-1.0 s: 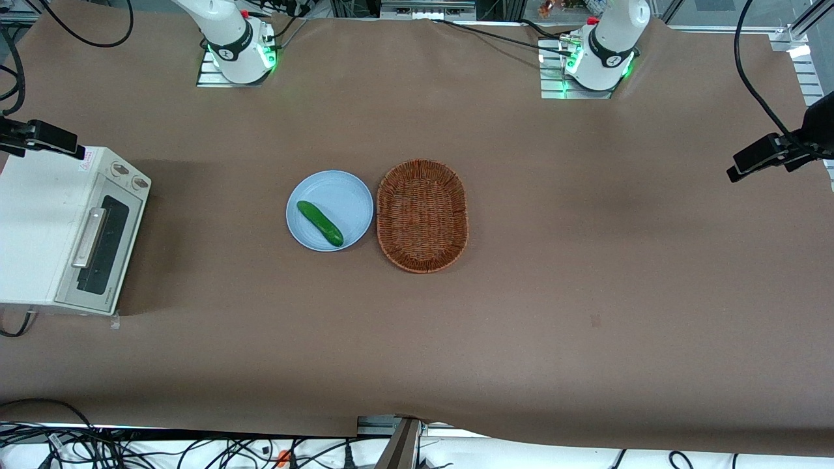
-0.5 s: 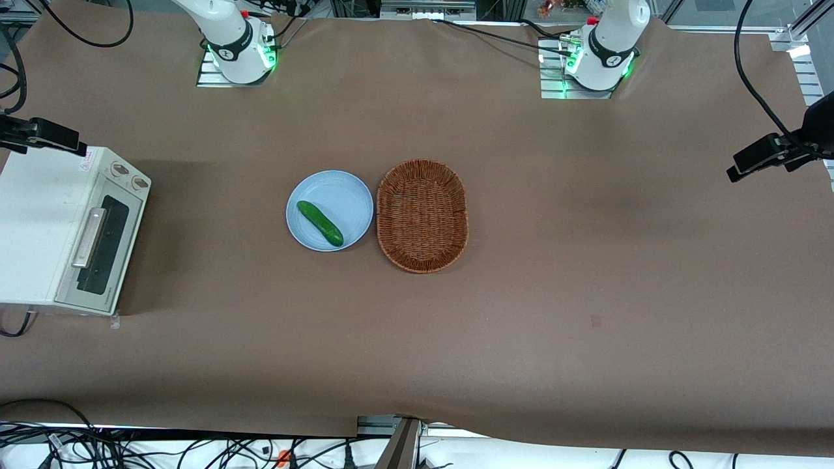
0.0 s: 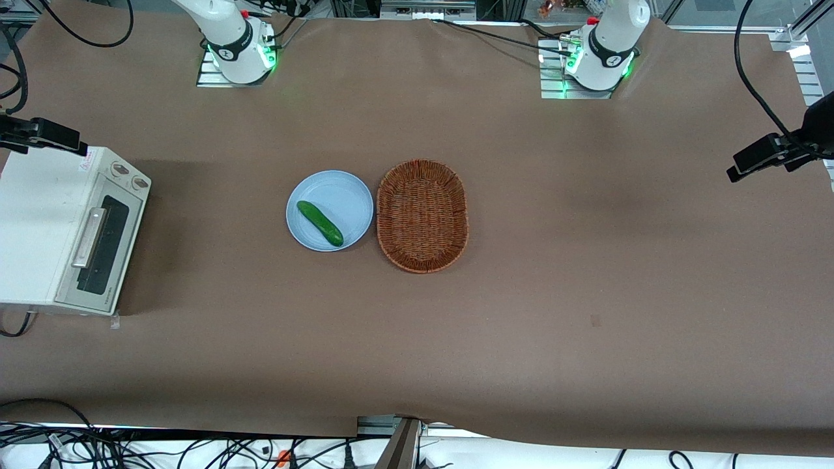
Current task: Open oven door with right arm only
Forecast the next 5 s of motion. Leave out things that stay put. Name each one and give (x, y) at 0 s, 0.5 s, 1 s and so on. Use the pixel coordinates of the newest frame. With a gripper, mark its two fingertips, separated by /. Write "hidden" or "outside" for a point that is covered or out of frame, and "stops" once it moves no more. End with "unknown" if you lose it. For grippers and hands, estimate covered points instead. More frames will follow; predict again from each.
gripper: (30, 149)/(83, 151) (42, 153)/(94, 154) (48, 153)/(98, 154) (68, 165)/(115, 166) (100, 176)/(127, 175) (118, 185)/(119, 185) (118, 213)/(118, 213) (98, 215)/(98, 215) (83, 222)/(83, 222) (88, 229)/(89, 229) (89, 230)/(90, 230)

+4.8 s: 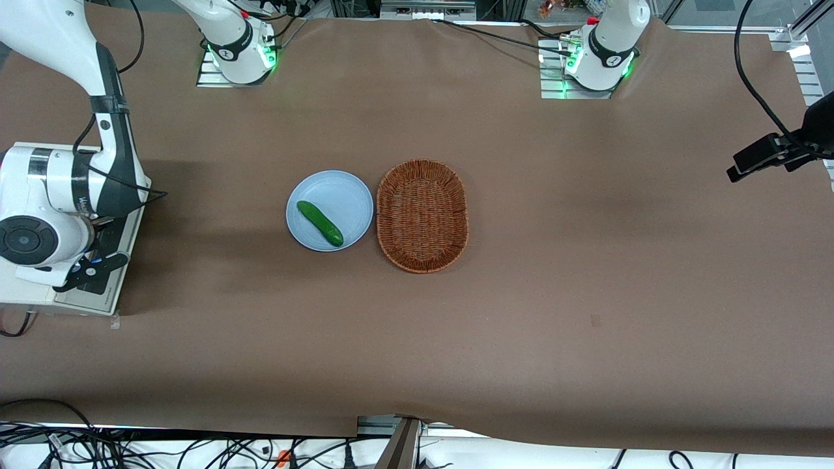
toaster oven door: (102, 244) (102, 244) (105, 244) (109, 244) (124, 247) (139, 250) (153, 253) (158, 257) stops
gripper: (89, 230)/(90, 230) (92, 230)/(92, 230) (99, 231)/(100, 231) (123, 235)/(123, 235) (158, 244)/(159, 244) (184, 252)/(185, 252) (197, 257)/(197, 257) (205, 250)/(206, 250) (200, 253)/(206, 252) (154, 250)/(187, 242) (116, 239)/(156, 229)

